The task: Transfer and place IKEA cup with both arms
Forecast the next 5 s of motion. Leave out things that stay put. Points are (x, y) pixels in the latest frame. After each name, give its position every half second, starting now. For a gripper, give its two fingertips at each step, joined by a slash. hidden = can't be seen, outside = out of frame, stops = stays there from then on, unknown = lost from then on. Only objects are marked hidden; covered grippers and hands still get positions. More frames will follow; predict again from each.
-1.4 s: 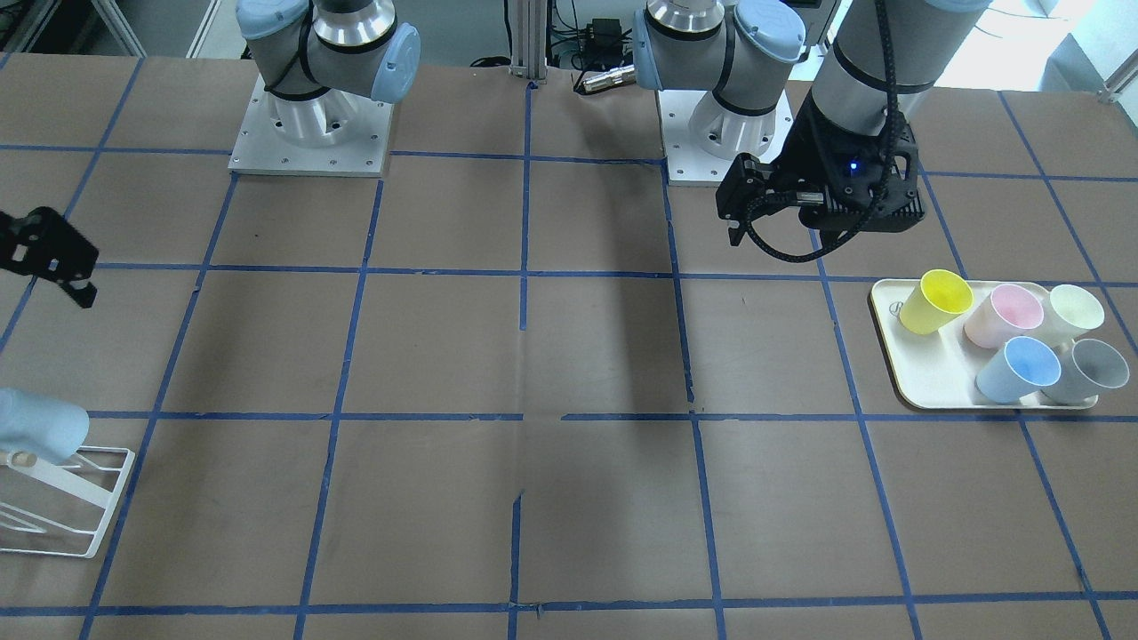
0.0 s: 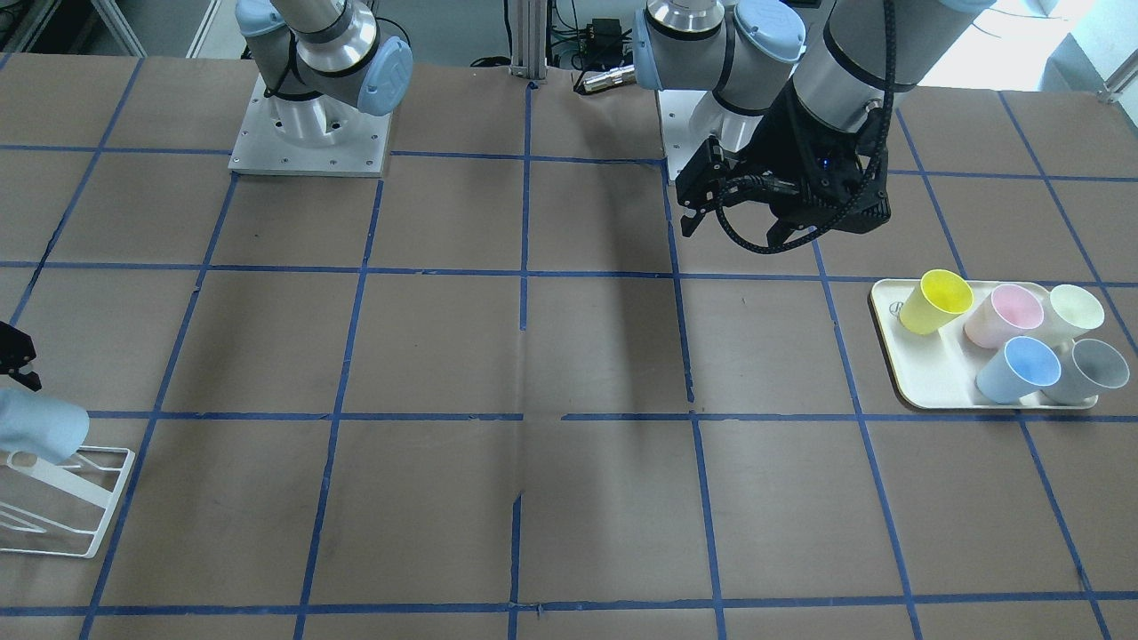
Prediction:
light blue cup: (36, 425) (39, 425) (42, 425) (41, 425) (39, 426) (35, 424) (24, 415) (14, 406) (16, 388) (73, 332) (146, 279)
robot's left gripper: (766, 244)/(688, 232) (752, 255)/(677, 242) (728, 257)/(656, 240) (726, 262)/(654, 246) (723, 263)/(652, 248) (675, 264)/(609, 243) (656, 266)/(612, 243) (616, 259)/(589, 226) (571, 249)/(547, 200) (550, 241)/(543, 190) (535, 222)/(526, 170)
robot's right gripper: (33, 384)/outside (44, 392)/outside (56, 391)/outside (64, 392)/outside (57, 397)/outside (53, 398)/outside (47, 405)/outside (32, 401)/outside outside (26, 283)/outside (168, 242)/(123, 293)

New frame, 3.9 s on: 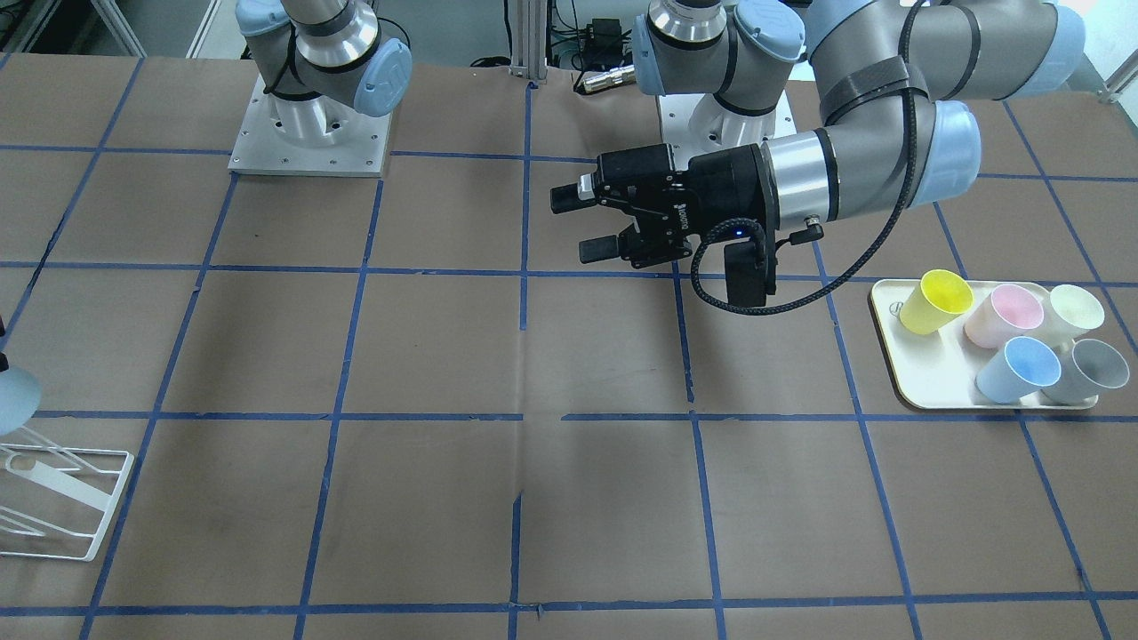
light blue cup: (5, 398) (63, 343) (123, 288) (245, 242) (366, 197) (429, 162) (439, 135) (445, 124) (449, 119) (453, 128) (465, 141)
robot's left gripper: (578, 251)/(552, 204) (553, 244)/(544, 193) (539, 227)/(531, 175) (520, 213)/(513, 160) (505, 195)/(503, 138) (492, 178)/(495, 120) (481, 155)/(490, 91) (458, 132)/(464, 76) (445, 116)/(448, 76) stops
robot's right gripper: (1, 366)/outside (1, 292)/outside (143, 251)/(93, 298) (285, 206)/(253, 269) (394, 159)/(370, 227) (430, 107)/(409, 177) (437, 92)/(415, 162) (442, 81)/(421, 153) (445, 72)/(424, 146) (441, 54)/(413, 155) (438, 51)/(408, 156)

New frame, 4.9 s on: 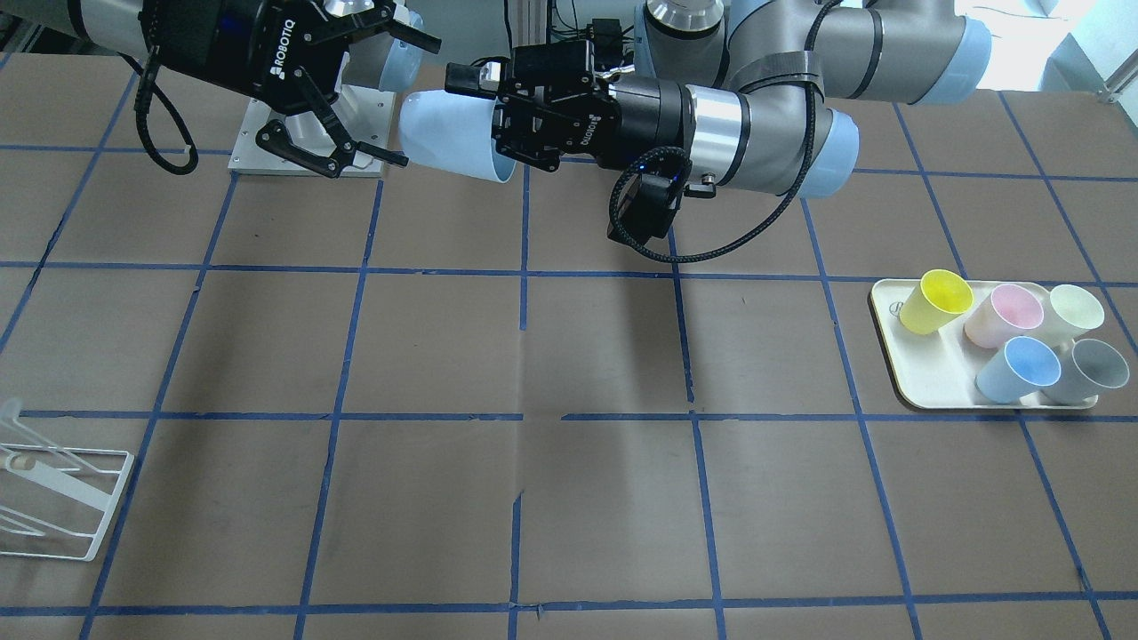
light blue cup: (457, 135) (490, 161) (522, 186) (568, 215) (664, 258) (760, 300) (842, 332) (903, 347) (964, 363) (966, 369) (962, 375)
robot's left gripper: (443, 109)/(444, 77) (446, 109)/(448, 79) (491, 144)/(491, 142) (554, 208)/(553, 207) (626, 303)/(624, 303) (711, 332)/(710, 332) (837, 308)/(834, 308) (924, 314)/(922, 313) (946, 348)/(944, 347) (948, 358)/(946, 358) (949, 367)/(947, 367)
robot's right gripper: (439, 51)/(409, 157) (423, 50)/(387, 156) (357, 96)/(299, 177) (263, 146)/(177, 185) (218, 218)/(123, 219) (274, 251)/(181, 245) (294, 251)/(203, 243) stops

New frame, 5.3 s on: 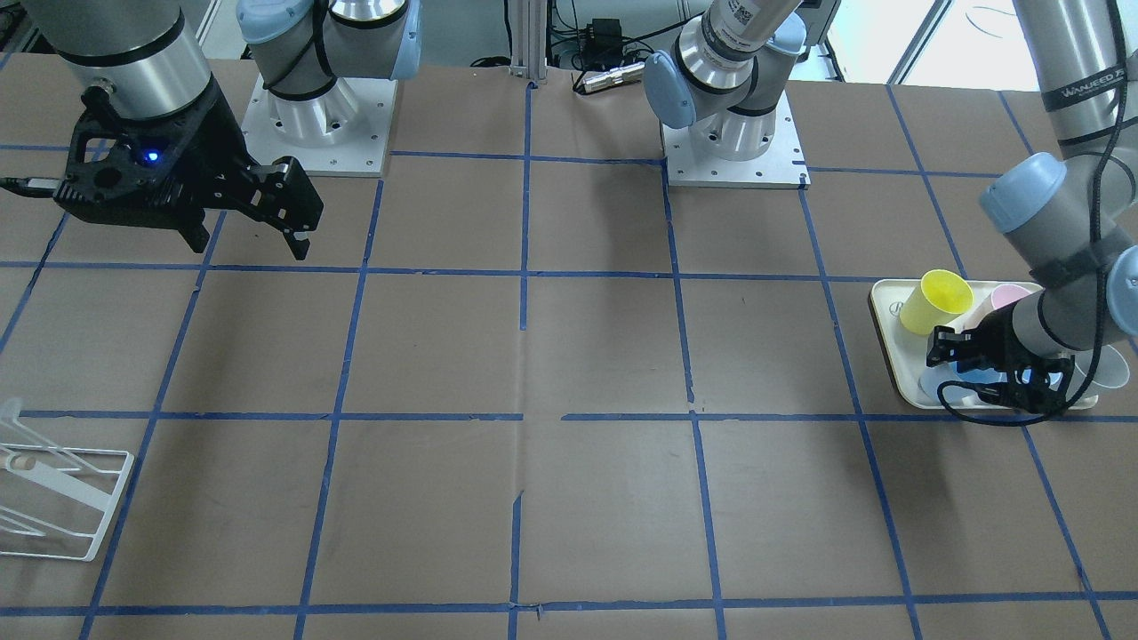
robot's left gripper: (954, 365)/(931, 360) (991, 351)/(927, 337) (979, 323)/(901, 307) (861, 256)/(775, 247) (809, 223)/(725, 212) stops

